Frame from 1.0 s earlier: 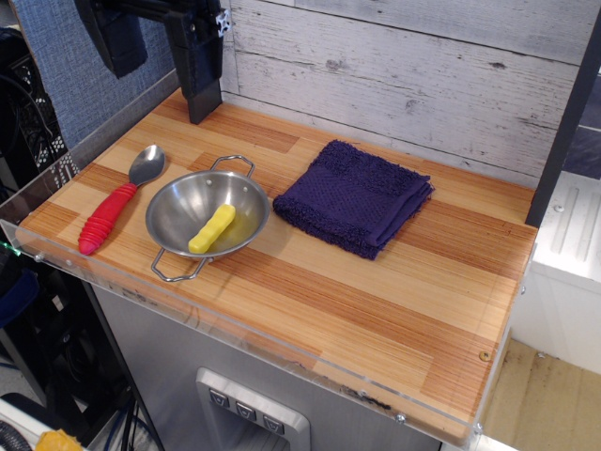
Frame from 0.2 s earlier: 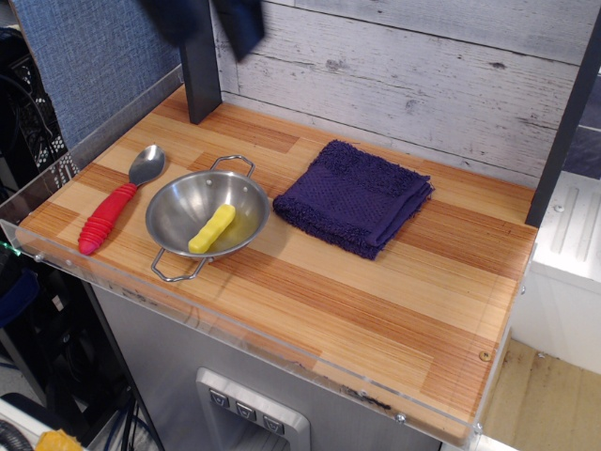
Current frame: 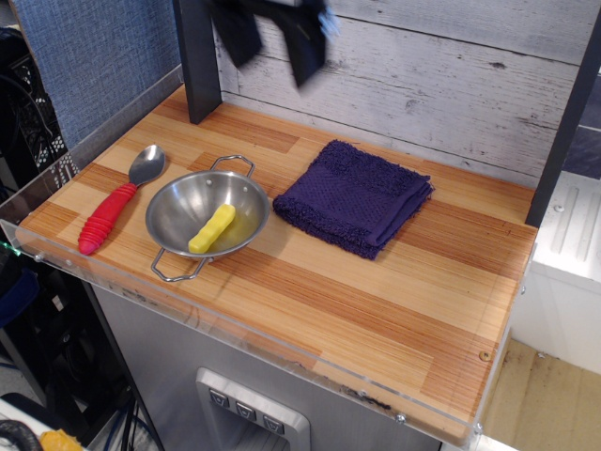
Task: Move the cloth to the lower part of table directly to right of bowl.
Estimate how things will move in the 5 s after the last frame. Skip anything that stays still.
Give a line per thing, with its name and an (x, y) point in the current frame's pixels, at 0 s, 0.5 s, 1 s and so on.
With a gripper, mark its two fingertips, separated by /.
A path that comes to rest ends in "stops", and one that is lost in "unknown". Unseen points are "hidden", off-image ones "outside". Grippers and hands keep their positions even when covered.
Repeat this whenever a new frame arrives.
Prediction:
purple folded cloth: (353, 198) (353, 198) (353, 198) (353, 198) (358, 194) (358, 238) (358, 281) (359, 317) stops
black robot gripper: (245, 62)/(303, 84) (288, 125)/(338, 153) (286, 153)/(335, 182) (307, 184)/(353, 213) (316, 184)/(359, 217) (312, 239)/(360, 278) (308, 293)/(361, 339) (306, 303)/(368, 354) (316, 139)/(393, 187) (278, 107)/(363, 145) (264, 104)/(348, 139)

